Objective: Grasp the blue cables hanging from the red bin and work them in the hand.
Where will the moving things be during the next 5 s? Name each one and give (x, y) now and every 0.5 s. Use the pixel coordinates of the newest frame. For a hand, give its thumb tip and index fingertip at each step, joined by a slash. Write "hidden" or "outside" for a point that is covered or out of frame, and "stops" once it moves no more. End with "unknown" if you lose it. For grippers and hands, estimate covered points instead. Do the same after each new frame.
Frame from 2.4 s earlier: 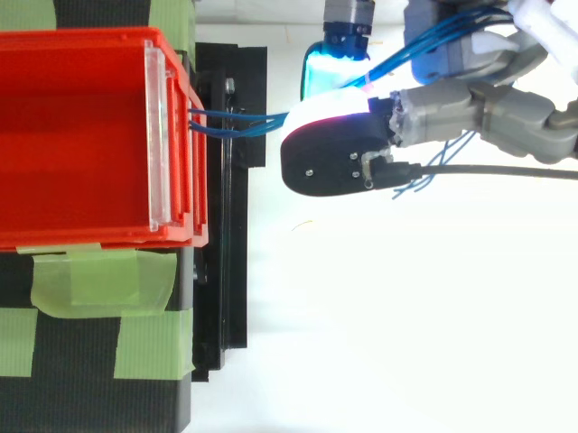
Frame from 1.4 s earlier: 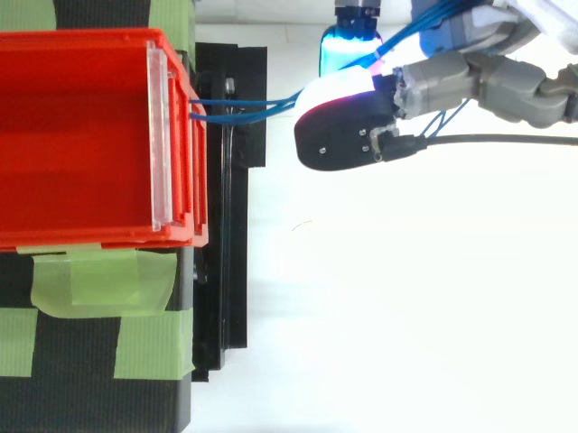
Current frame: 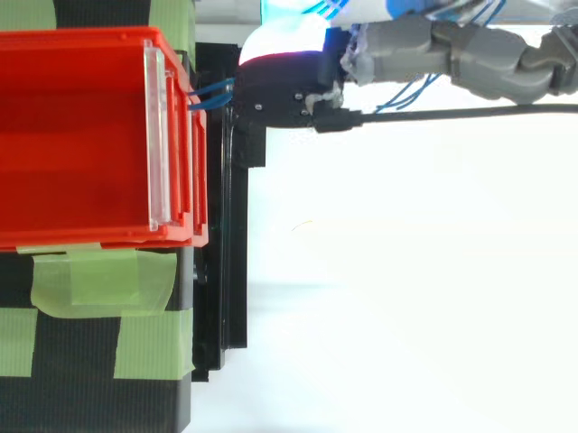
blue cable bundle: (316, 32) (334, 57) (352, 82) (366, 99) (369, 97) (355, 75) (353, 76) (345, 61) (337, 46) (336, 40) (343, 46)
robot hand: (242, 56)/(282, 36) (272, 81)/(304, 65) (302, 107)/(326, 94) (322, 122)/(341, 114) (324, 116)/(339, 114) (311, 92)/(319, 93) (308, 86)/(299, 94) (319, 58)/(295, 76) (330, 29)/(292, 58) (332, 20)/(291, 49) (337, 31)/(292, 41)

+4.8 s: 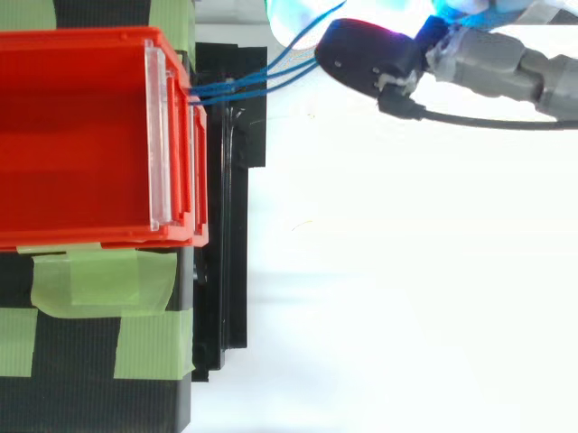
blue cable bundle: (336, 40) (354, 56) (364, 78) (371, 93) (374, 98) (374, 97) (370, 91) (355, 63) (357, 62) (360, 62) (357, 50)
robot hand: (332, 20)/(291, 43) (345, 47)/(293, 38) (364, 119)/(313, 66) (375, 162)/(331, 88) (377, 174)/(343, 96) (379, 171)/(348, 94) (376, 165)/(352, 89) (368, 113)/(358, 48) (363, 98)/(361, 53) (359, 83)/(365, 58) (353, 53)/(361, 46)

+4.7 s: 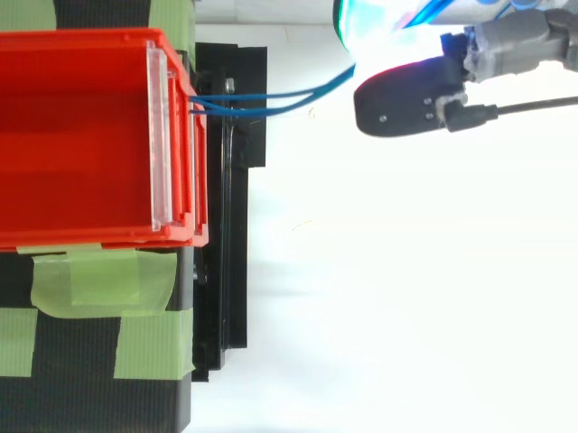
blue cable bundle: (361, 61) (354, 42) (348, 26) (355, 44) (357, 44) (355, 37) (353, 34) (361, 49) (392, 95) (396, 101) (397, 121)
robot hand: (358, 78)/(366, 60) (350, 37)/(357, 37) (356, 6)/(351, 17) (356, 48)/(352, 29) (350, 40)/(355, 31) (346, 17)/(357, 27) (348, 9)/(355, 22) (353, 32)/(357, 41) (377, 97)/(365, 91) (371, 100)/(355, 102) (372, 119)/(349, 128)

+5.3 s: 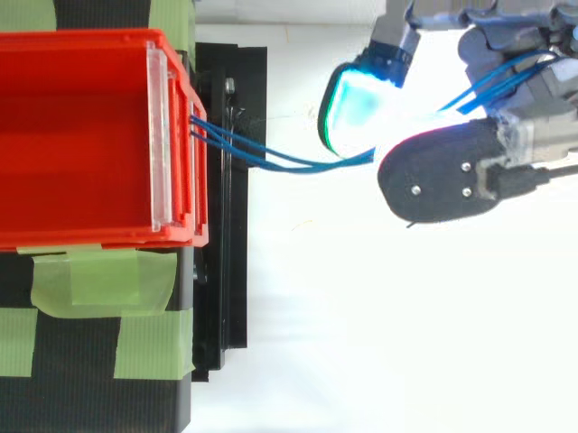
blue cable bundle: (397, 144) (399, 177) (399, 180) (399, 185) (398, 163) (397, 146) (401, 166) (403, 191) (403, 189) (403, 188) (403, 183)
robot hand: (377, 150)/(350, 155) (387, 183)/(366, 185) (412, 226)/(373, 185) (387, 210)/(379, 191) (374, 171)/(348, 169) (372, 150)/(323, 153) (379, 180)/(349, 177) (377, 188)/(370, 195) (387, 213)/(370, 193) (396, 238)/(370, 190) (385, 226)/(367, 185)

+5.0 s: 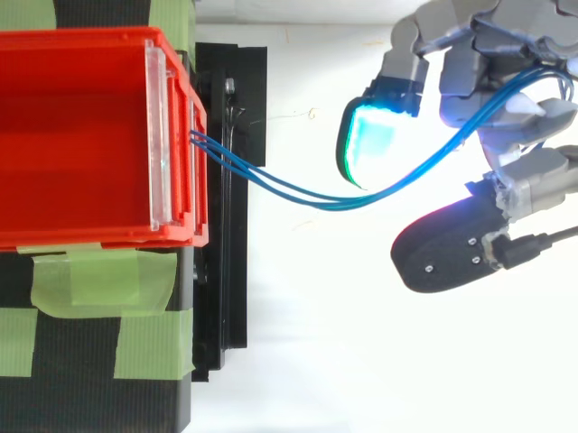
blue cable bundle: (403, 183) (403, 184) (401, 187) (399, 177) (396, 168) (398, 178) (401, 193) (402, 198) (399, 189) (390, 147) (391, 156)
robot hand: (385, 226)/(367, 185) (381, 215)/(372, 188) (377, 209)/(367, 194) (375, 194)/(352, 187) (373, 178)/(337, 180) (376, 193)/(347, 188) (380, 216)/(362, 201) (377, 223)/(366, 206) (376, 208)/(357, 199) (385, 154)/(332, 158) (380, 169)/(336, 166)

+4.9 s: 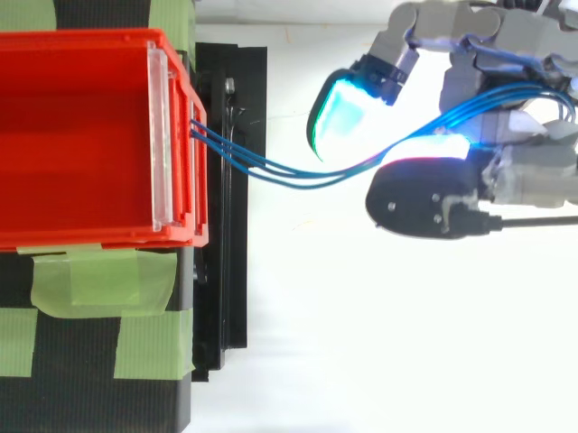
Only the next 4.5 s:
blue cable bundle: (390, 150) (394, 179) (393, 184) (392, 179) (392, 174) (391, 165) (390, 155) (391, 159) (391, 166) (392, 173)
robot hand: (381, 162)/(332, 161) (377, 193)/(349, 190) (376, 192)/(351, 194) (375, 184)/(348, 191) (374, 180)/(343, 186) (373, 170)/(335, 178) (373, 161)/(328, 169) (373, 167)/(329, 175) (373, 177)/(331, 184) (373, 187)/(334, 193)

